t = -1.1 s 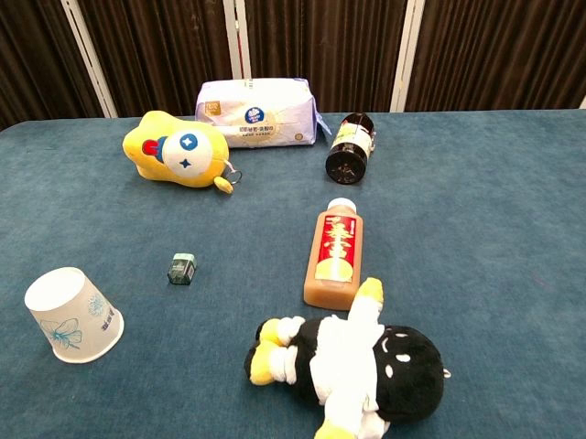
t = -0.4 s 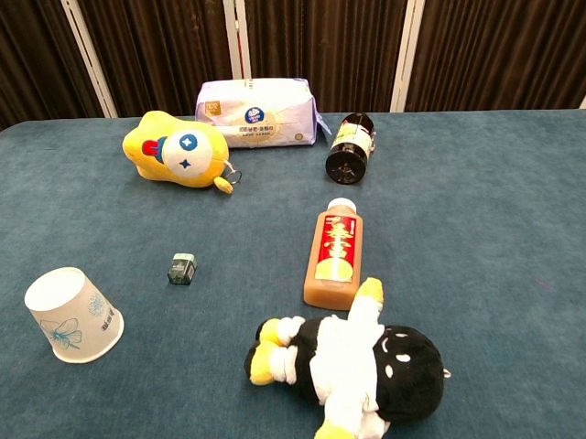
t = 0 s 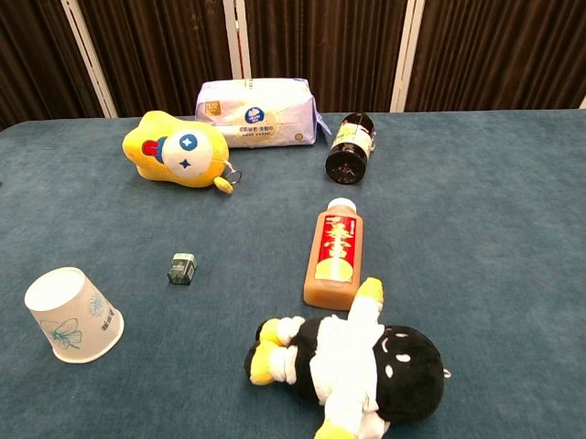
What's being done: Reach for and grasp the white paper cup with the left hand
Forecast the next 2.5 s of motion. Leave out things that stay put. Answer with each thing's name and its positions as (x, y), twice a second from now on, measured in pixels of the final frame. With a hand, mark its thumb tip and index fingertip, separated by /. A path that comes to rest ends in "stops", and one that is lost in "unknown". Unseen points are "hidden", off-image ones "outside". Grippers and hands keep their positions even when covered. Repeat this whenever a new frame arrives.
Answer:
white paper cup with flower print: (75, 316) (76, 315) (81, 298) (132, 230) (167, 244) (175, 252)
left robot hand: outside (55, 328)/(96, 263) (70, 306)/(94, 257) (124, 234)/(141, 192) (159, 250)/(175, 206) (110, 252)/(141, 159)

